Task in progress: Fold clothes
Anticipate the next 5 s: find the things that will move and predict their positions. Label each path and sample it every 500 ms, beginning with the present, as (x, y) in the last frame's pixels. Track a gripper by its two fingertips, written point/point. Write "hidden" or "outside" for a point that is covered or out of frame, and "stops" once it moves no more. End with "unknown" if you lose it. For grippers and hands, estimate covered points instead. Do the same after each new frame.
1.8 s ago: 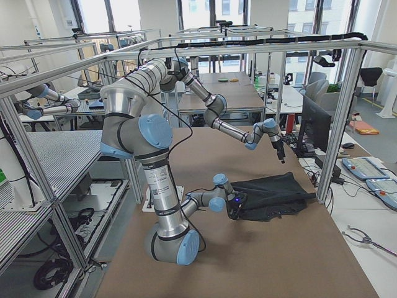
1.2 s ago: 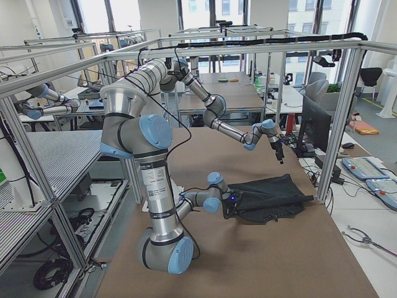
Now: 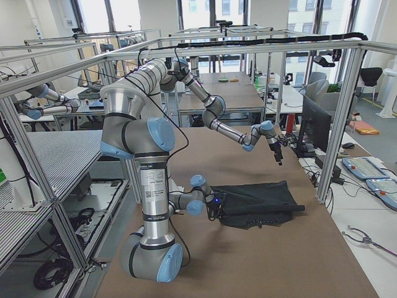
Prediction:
left gripper: (213, 217)/(215, 217) (228, 213)/(230, 210) (236, 213)/(238, 211) (242, 214)/(244, 213) (244, 213)/(246, 212) (246, 215)/(248, 214) (247, 218)/(249, 217) (248, 220)/(250, 219) (235, 211)/(237, 210) (225, 206)/(227, 205) (219, 208)/(221, 207)

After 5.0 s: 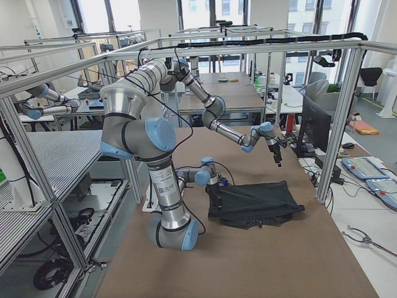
left gripper: (219, 209)/(221, 207) (218, 210)/(220, 208) (218, 211)/(220, 210) (217, 212)/(219, 211) (215, 217)/(217, 216) (217, 221)/(219, 220) (229, 220)/(231, 219) (242, 219)/(244, 218) (255, 219)/(256, 217) (263, 225)/(265, 224) (271, 232)/(274, 230)

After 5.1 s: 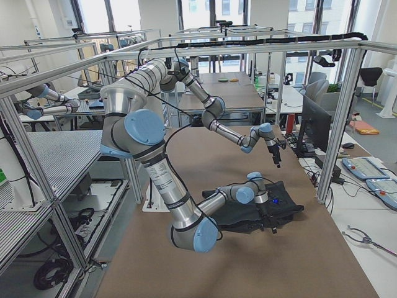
left gripper: (274, 233)/(276, 232) (275, 226)/(277, 225) (275, 219)/(278, 218) (276, 212)/(279, 211) (277, 207)/(279, 206) (277, 202)/(279, 201) (277, 199)/(280, 198) (277, 201)/(279, 200) (277, 204)/(280, 203) (278, 207)/(280, 206) (278, 209)/(280, 208)
right gripper: (278, 168)/(280, 167) (278, 168)/(280, 167) (277, 168)/(280, 167) (274, 168)/(276, 168) (265, 170)/(268, 169) (256, 172)/(259, 171) (248, 174)/(251, 174) (243, 179)/(246, 178) (241, 179)/(244, 178) stops

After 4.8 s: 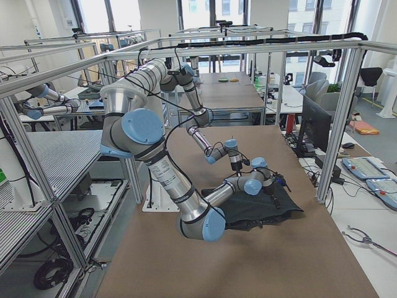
black t-shirt: (252, 206) (251, 201) (249, 197) stops
left gripper: (278, 209)/(280, 208) (277, 209)/(280, 207) (275, 207)/(278, 206) (260, 200)/(263, 199) (251, 198)/(255, 196) (245, 198)/(250, 197) (239, 199)/(245, 197) (238, 200)/(244, 198) (238, 201)/(244, 199) (228, 209)/(234, 208) (215, 219)/(222, 217)
right gripper: (239, 179)/(241, 179) (240, 177)/(243, 176) (241, 173)/(244, 173) (236, 168)/(239, 167) (227, 169)/(231, 168) (217, 173)/(221, 171) (206, 177)/(212, 175) stops

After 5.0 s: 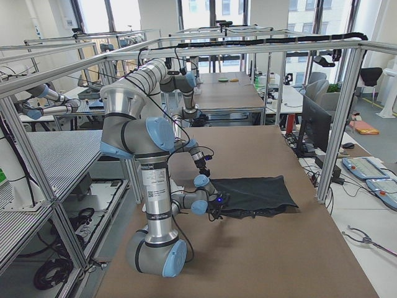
black t-shirt: (249, 197) (249, 197) (249, 197) (249, 197) (245, 199) (242, 201) (245, 202) (252, 202) (259, 201) (266, 202) (272, 203)
reacher grabber tool: (371, 241) (371, 241) (371, 241) (371, 241) (371, 241) (374, 243) (386, 251) (389, 253) stops
left gripper: (215, 219)/(221, 218) (211, 216)/(217, 216) (209, 213)/(213, 213) (209, 211)/(211, 211) (203, 206)/(205, 206) (201, 201)/(203, 200) (214, 193)/(216, 192) (240, 195)/(242, 194) (263, 197)/(266, 196) (264, 198)/(268, 197) (266, 199)/(271, 198)
right gripper: (204, 178)/(210, 176) (204, 179)/(210, 176) (205, 179)/(209, 177) (206, 179)/(208, 179) (204, 174)/(206, 174) (206, 169)/(208, 168) (221, 163)/(222, 162) (245, 163)/(247, 161) (268, 162)/(270, 161) (271, 160)/(275, 160) (274, 158)/(281, 159)

